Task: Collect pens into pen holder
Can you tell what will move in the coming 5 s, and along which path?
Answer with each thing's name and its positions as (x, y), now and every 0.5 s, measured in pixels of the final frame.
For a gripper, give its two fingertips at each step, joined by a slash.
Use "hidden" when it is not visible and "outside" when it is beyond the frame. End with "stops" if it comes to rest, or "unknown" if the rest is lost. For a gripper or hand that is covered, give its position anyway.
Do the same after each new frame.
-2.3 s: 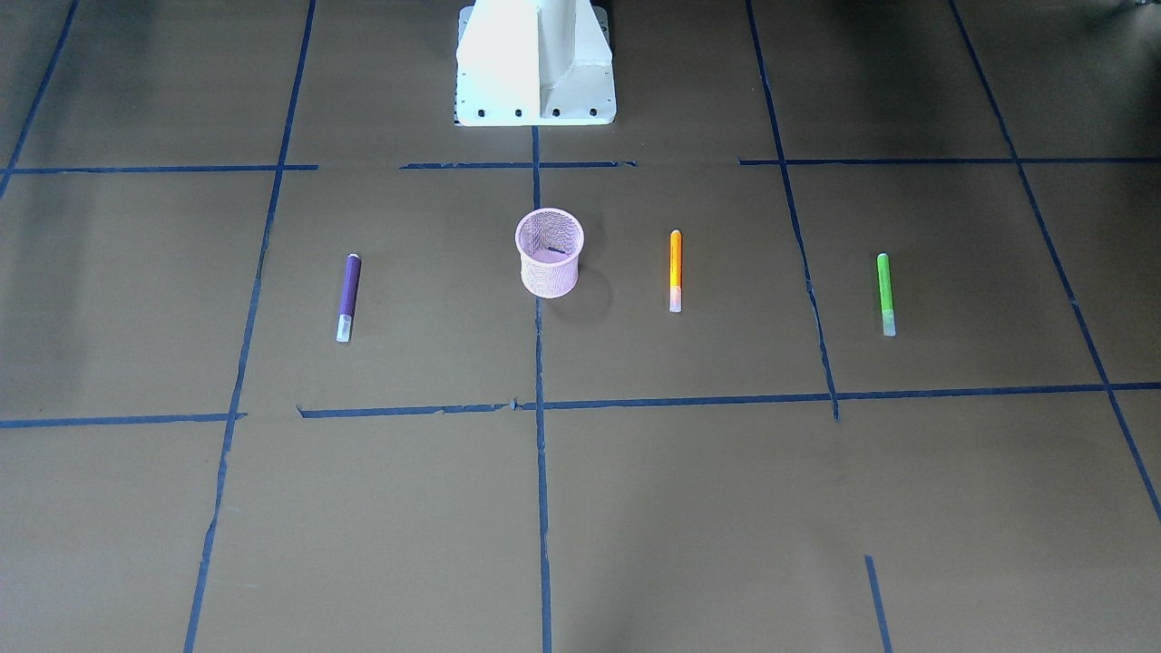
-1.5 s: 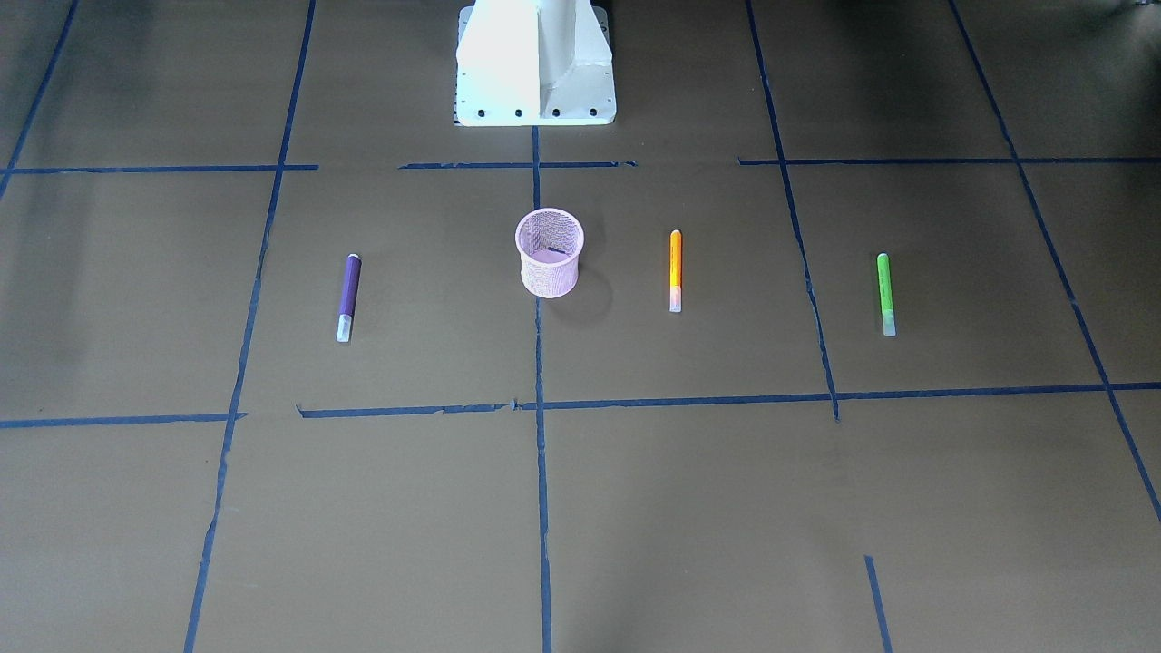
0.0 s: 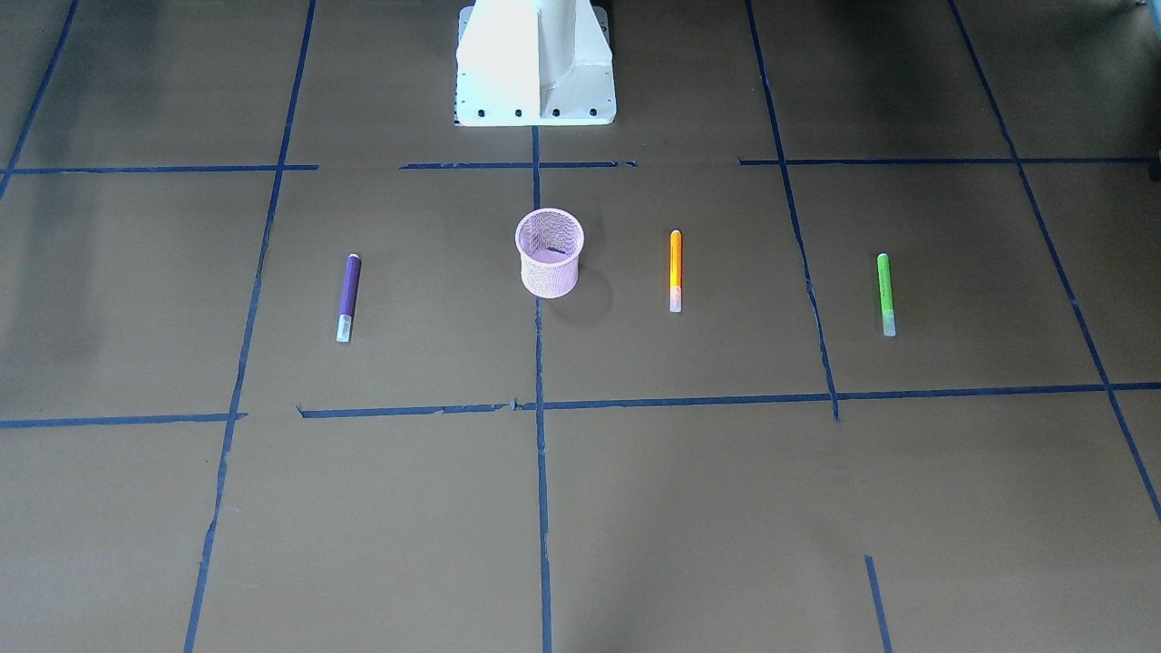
green highlighter pen: (885, 294) (885, 294) (885, 294) (885, 294) (885, 294) (885, 294) (885, 294) (874, 288) (855, 278) (837, 269) (712, 234)
robot's left gripper: outside/(1150, 179) outside/(1100, 205) (1109, 243)/(1041, 224) (1016, 285)/(952, 266) (942, 301)/(883, 287) (911, 289)/(855, 279) (909, 289)/(857, 283) (901, 291)/(859, 284) (884, 289)/(873, 286) (838, 267)/(826, 263) (712, 237)/(699, 232)

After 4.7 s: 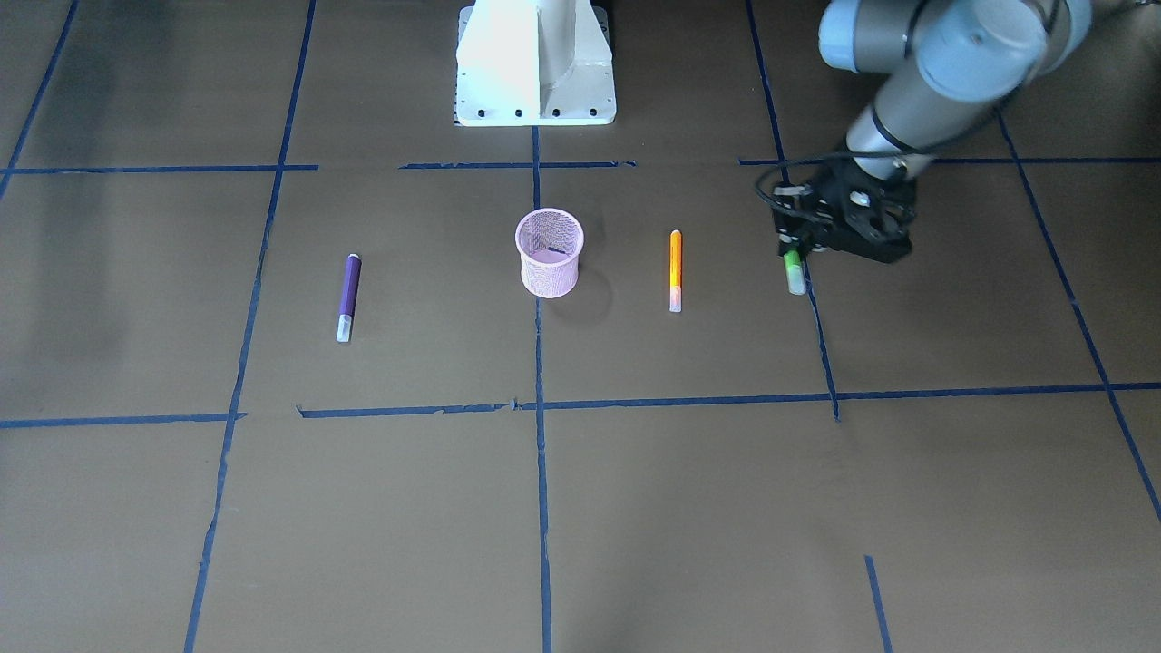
green highlighter pen: (791, 258) (684, 230) (618, 222) (552, 214) (551, 250) stops
robot's left gripper: (797, 258)/(784, 254) (666, 222)/(653, 217) (578, 213)/(565, 208) (554, 229)/(542, 225) (557, 235)/(526, 225) (578, 242)/(525, 224) (679, 270)/(627, 257) (777, 259)/(722, 248) (788, 252)/(732, 241) stops

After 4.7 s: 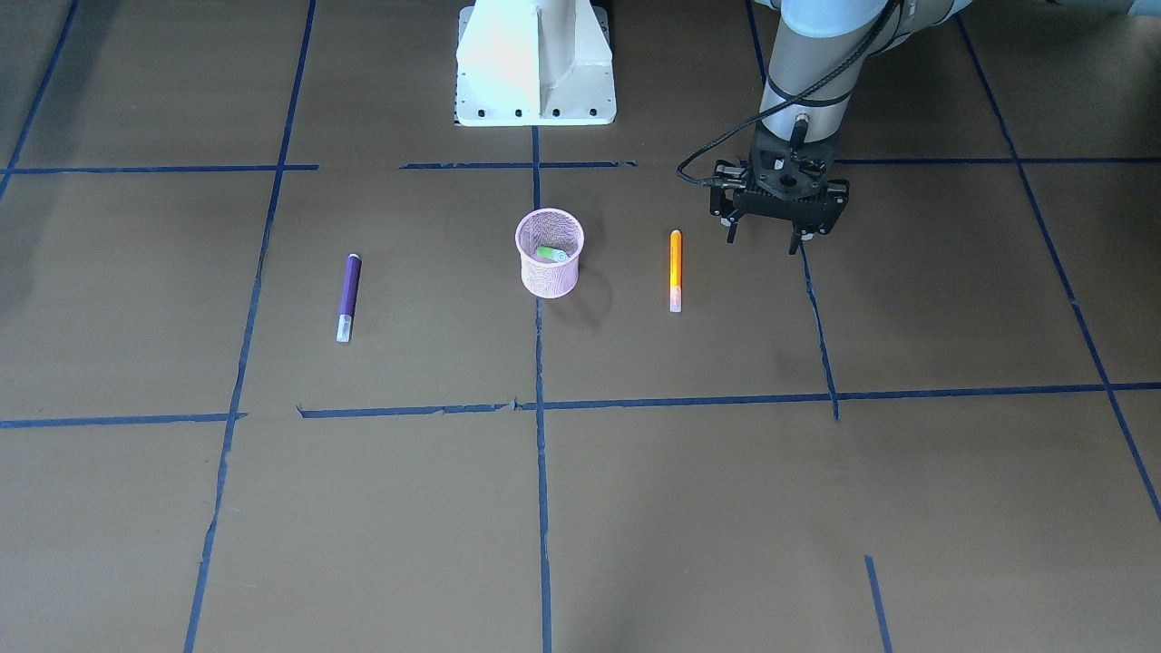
yellow highlighter pen: hidden hidden hidden hidden hidden hidden hidden hidden (103, 274) (307, 243) (451, 225)
robot's left gripper: (787, 251)/(731, 241) (787, 251)/(731, 240) (788, 252)/(731, 241) (788, 252)/(732, 241) (789, 252)/(732, 241) (789, 251)/(732, 239) (790, 251)/(732, 240) (790, 251)/(732, 240) (785, 254)/(726, 243) (786, 263)/(716, 249) (758, 261)/(692, 242)
robot's right gripper: outside outside outside outside outside outside outside outside (99, 280)/(85, 284) (326, 246)/(312, 249) (473, 219)/(460, 221)

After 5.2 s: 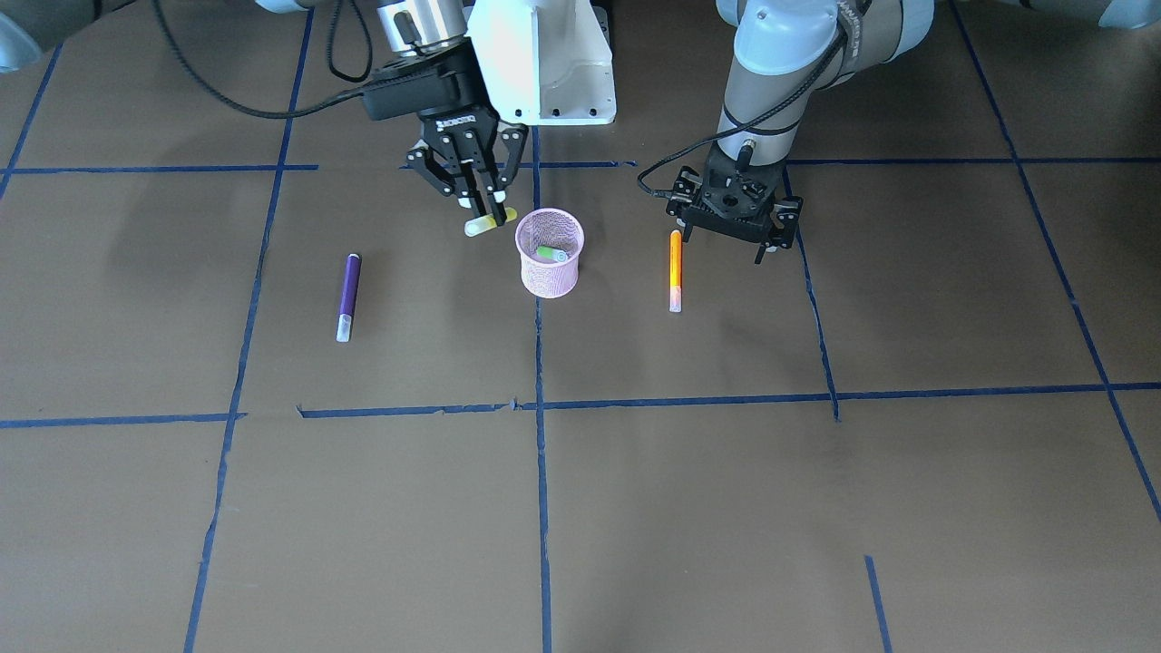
yellow highlighter pen: (490, 221) (510, 234) (530, 246) (543, 251) (552, 252) stops
orange highlighter pen: (675, 270) (675, 270) (675, 270) (675, 270) (675, 270) (675, 270) (675, 270) (675, 270) (671, 269) (658, 265) (628, 255)
robot's left gripper: (753, 260)/(688, 240) (743, 252)/(680, 235) (739, 250)/(676, 234) (729, 247)/(668, 232) (720, 248)/(661, 236) (712, 266)/(653, 252) (708, 275)/(650, 263) (696, 282)/(658, 274) (684, 282)/(666, 279) (671, 279)/(660, 277) (613, 258)/(601, 256)
robot's right gripper: (498, 223)/(485, 225) (543, 230)/(530, 232) (555, 234)/(538, 236) (572, 222)/(518, 229) (540, 225)/(481, 232) (453, 231)/(393, 240) (416, 227)/(356, 236) (405, 225)/(345, 234) (405, 225)/(345, 234) (402, 226)/(342, 234) (381, 228)/(321, 235)

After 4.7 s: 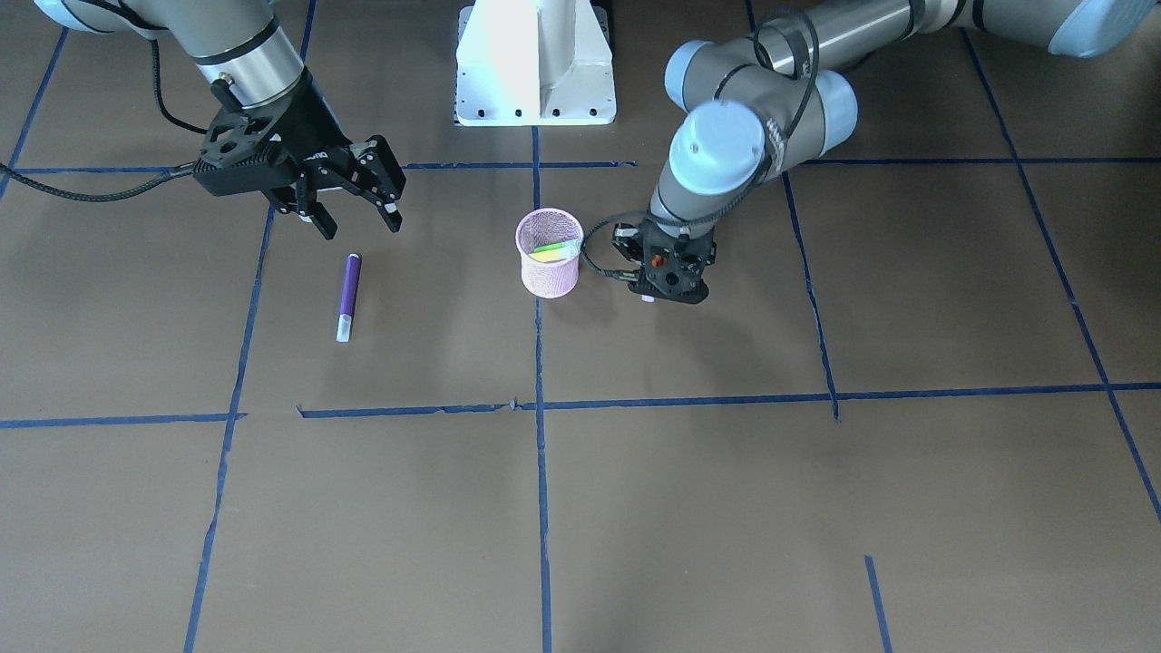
orange highlighter pen: (653, 263) (613, 251) (573, 239) (545, 234) (542, 246) stops
robot's left gripper: (652, 271)/(640, 269) (595, 260)/(581, 257) (546, 248)/(532, 245) (551, 246)/(538, 245) (571, 249)/(538, 242) (588, 250)/(539, 239) (688, 262)/(632, 250) (729, 250)/(673, 240) (730, 246)/(674, 235) stops
robot's right gripper: (395, 227)/(335, 235) (372, 230)/(313, 237) (366, 235)/(306, 240) (366, 234)/(305, 240) (366, 235)/(305, 240) (365, 252)/(302, 254) (366, 279)/(311, 276) (369, 297)/(317, 293) (378, 298)/(318, 298) (373, 302)/(317, 304) (357, 307)/(336, 307)

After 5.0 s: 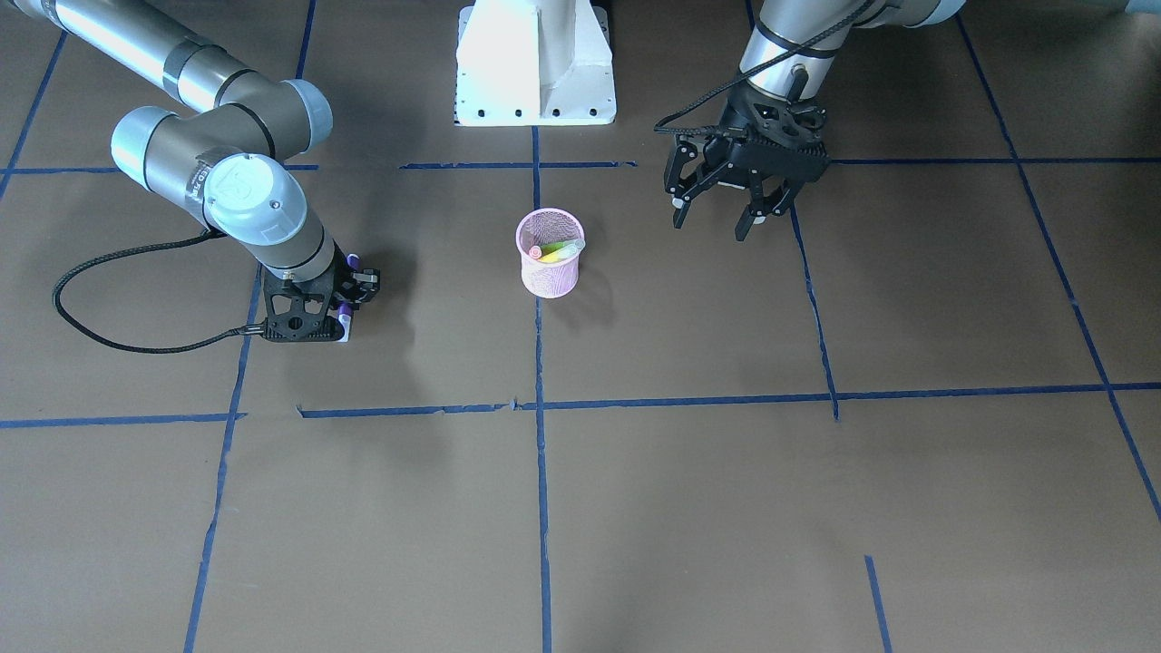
purple highlighter pen: (348, 298) (392, 266) (435, 234) (473, 206) (511, 177) (528, 180) (533, 201) (535, 213) (538, 224) (541, 234) (545, 243)
robot's left gripper: (734, 240)/(677, 228) (739, 239)/(682, 228) (744, 240)/(687, 229) (743, 241)/(686, 230) (741, 245)/(685, 233) (742, 245)/(686, 232) (742, 246)/(685, 233) (743, 249)/(687, 236) (743, 250)/(687, 238) (745, 256)/(689, 244) (799, 282)/(743, 266)
robot's right gripper: (356, 307)/(336, 307) (376, 299)/(363, 300) (442, 240)/(429, 242) (504, 208)/(491, 210) (534, 190)/(520, 194) (547, 193)/(534, 197) (547, 215)/(533, 218) (545, 230)/(531, 233) (551, 232)/(538, 235) (580, 213)/(520, 227) (545, 226)/(475, 242)

